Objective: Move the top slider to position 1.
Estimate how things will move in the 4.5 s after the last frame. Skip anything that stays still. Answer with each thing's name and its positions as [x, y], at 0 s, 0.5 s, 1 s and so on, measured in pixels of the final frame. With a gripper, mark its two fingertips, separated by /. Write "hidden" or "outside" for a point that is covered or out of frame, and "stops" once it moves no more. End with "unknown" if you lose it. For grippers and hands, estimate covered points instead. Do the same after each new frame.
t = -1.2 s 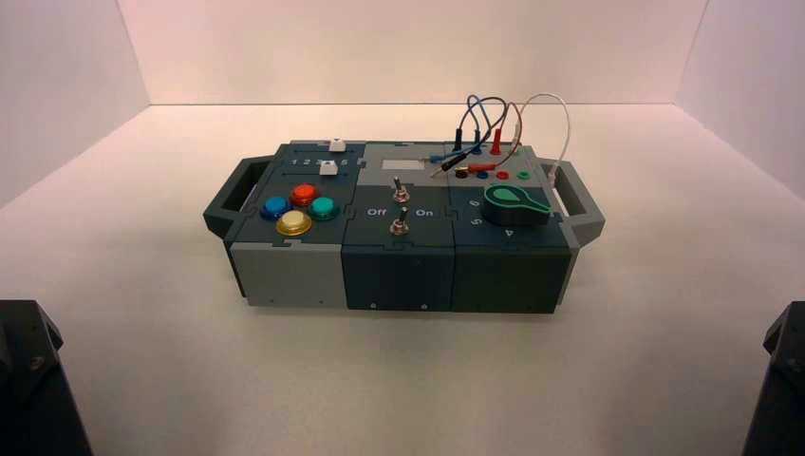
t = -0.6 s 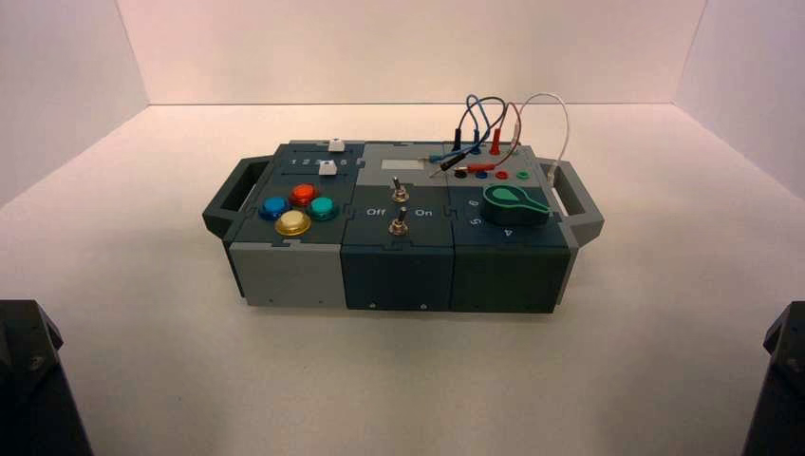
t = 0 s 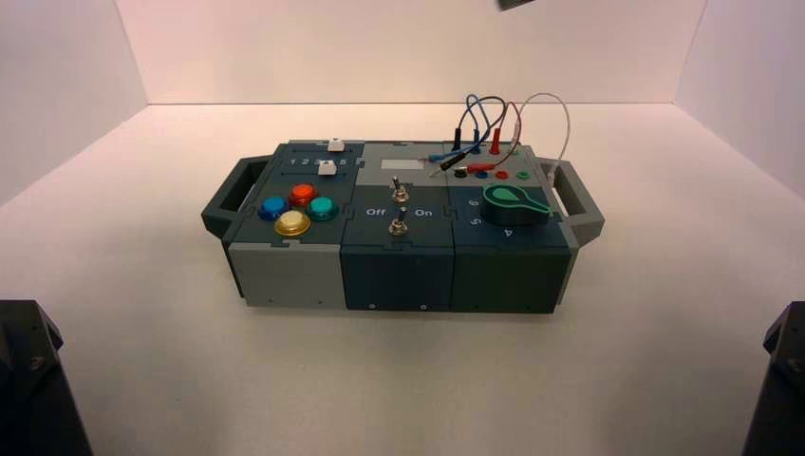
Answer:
white slider knob: [336, 146] [336, 146] [336, 146] [336, 146] [336, 146] [335, 146] [332, 146] [320, 146] [310, 146] [299, 146]
robot's left gripper: outside outside outside outside outside [141, 19]/[141, 19] [151, 26]/[151, 26] [152, 26]/[152, 26] [153, 29]/[153, 29] [154, 33]/[154, 33]
robot's right gripper: outside [460, 48]/[460, 48] [398, 72]/[399, 72] [370, 112]/[371, 112] [360, 127]/[360, 127] [354, 133]/[354, 133] [343, 139]/[343, 140] [331, 138]/[332, 138] [306, 140]/[306, 140] [320, 143]/[321, 143]

